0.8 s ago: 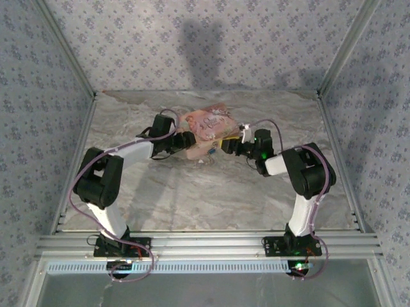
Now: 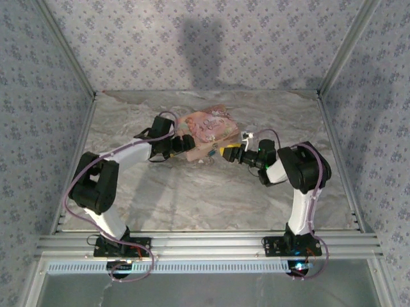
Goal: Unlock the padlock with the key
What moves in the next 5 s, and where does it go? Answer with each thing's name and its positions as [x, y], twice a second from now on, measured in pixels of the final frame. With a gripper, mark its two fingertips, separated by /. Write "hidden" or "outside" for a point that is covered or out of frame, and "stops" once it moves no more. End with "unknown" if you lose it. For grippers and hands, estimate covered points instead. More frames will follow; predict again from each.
small teal padlock with key: [212, 152] [211, 153] [211, 154] [211, 154] [211, 154] [211, 154] [212, 154] [214, 154] [214, 152] [216, 150] [222, 148]
robot's right gripper: [221, 148]/[227, 147] [213, 149]/[218, 147] [209, 150]/[215, 148] [209, 149]/[214, 148] [211, 149]/[214, 148] [213, 149]/[214, 149] [215, 149]/[215, 149] [217, 148]/[217, 148] [219, 147]/[219, 147] [220, 145]/[220, 145] [227, 144]/[227, 144]

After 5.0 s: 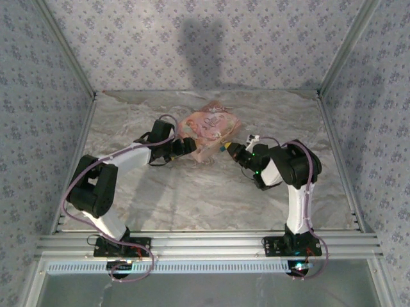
small teal padlock with key: [222, 148] [229, 148] [234, 145] [237, 172] [238, 185] [238, 195] [238, 198] stops
robot's left gripper: [179, 154]/[194, 148] [177, 152]/[192, 146] [157, 136]/[176, 131] [143, 135]/[163, 130] [143, 136]/[163, 132] [143, 137]/[164, 132] [143, 137]/[164, 132] [137, 134]/[158, 129] [119, 135]/[144, 131] [109, 149]/[132, 145] [117, 146]/[139, 144]
robot's right gripper: [227, 145]/[227, 145] [234, 145]/[234, 145] [238, 140]/[238, 140] [239, 163]/[239, 163] [241, 188]/[241, 188] [237, 192]/[237, 192] [235, 190]/[240, 190] [249, 163]/[259, 164] [274, 141]/[297, 146] [284, 150]/[306, 156] [273, 146]/[294, 148]

